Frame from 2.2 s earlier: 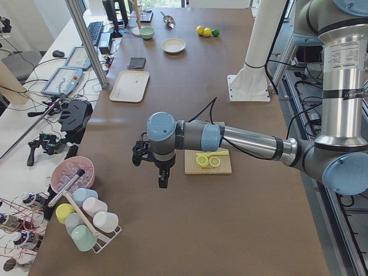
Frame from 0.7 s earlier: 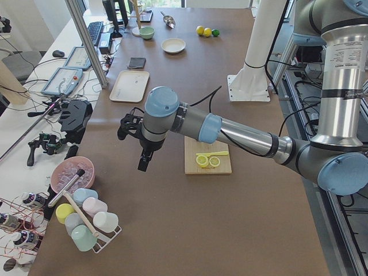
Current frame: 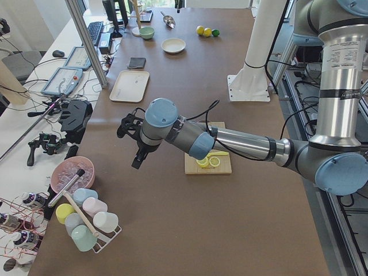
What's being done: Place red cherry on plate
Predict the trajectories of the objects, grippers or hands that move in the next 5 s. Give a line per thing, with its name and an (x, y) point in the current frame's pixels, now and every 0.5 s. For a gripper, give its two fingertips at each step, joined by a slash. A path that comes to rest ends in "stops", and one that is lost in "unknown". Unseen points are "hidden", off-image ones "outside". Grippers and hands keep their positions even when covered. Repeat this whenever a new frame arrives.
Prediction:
cream round plate: (173, 45) (173, 45) (173, 45) (171, 53) (168, 61) (172, 75) (176, 89) (177, 92) stops
robot's left gripper: (138, 163)/(148, 145) (139, 160)/(150, 143) (138, 159)/(149, 142) (137, 158)/(149, 141) (138, 158)/(149, 141) (138, 158)/(149, 141) (139, 156)/(149, 139) (151, 142)/(157, 126) (175, 134)/(176, 120) (190, 138)/(192, 125) (199, 140)/(200, 134)
robot's right gripper: (179, 15)/(177, 11) (177, 31)/(177, 27) (177, 41)/(178, 38) (176, 42)/(177, 41) (173, 54)/(173, 54) (178, 77)/(178, 77) (179, 81)/(181, 79) (168, 58)/(171, 54) (163, 27)/(165, 22) (166, 13)/(166, 8) (166, 12)/(167, 8)

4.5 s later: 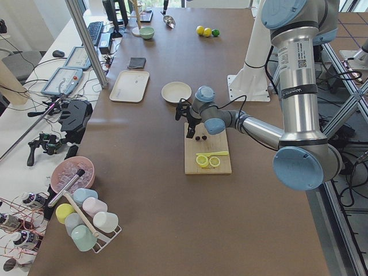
pair of dark red cherries: (201, 138) (201, 138) (201, 138) (199, 132) (197, 122) (187, 107) (179, 96) (179, 96) (179, 96) hidden hidden
robot's left gripper: (189, 138)/(191, 125) (199, 140)/(200, 133) (203, 141)/(204, 135) (205, 139)/(206, 136) (204, 127)/(204, 126) (191, 103)/(191, 102) (181, 91)/(181, 90) (179, 96)/(178, 85) (172, 98)/(173, 87) (155, 112)/(161, 101) (143, 178)/(154, 161)
robot's right gripper: (166, 13)/(166, 9) (166, 12)/(167, 8) (166, 12)/(167, 8) (166, 12)/(167, 8) (167, 13)/(168, 8) (168, 13)/(169, 8) (169, 13)/(170, 8) (170, 13)/(171, 8) (178, 15)/(179, 10) (184, 14)/(184, 8) (185, 3)/outside

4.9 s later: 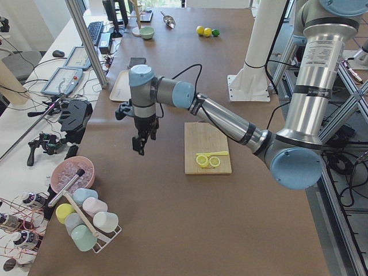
robot's left gripper: (142, 155)/(153, 141) (165, 210)/(171, 188) (176, 216)/(178, 192) stops

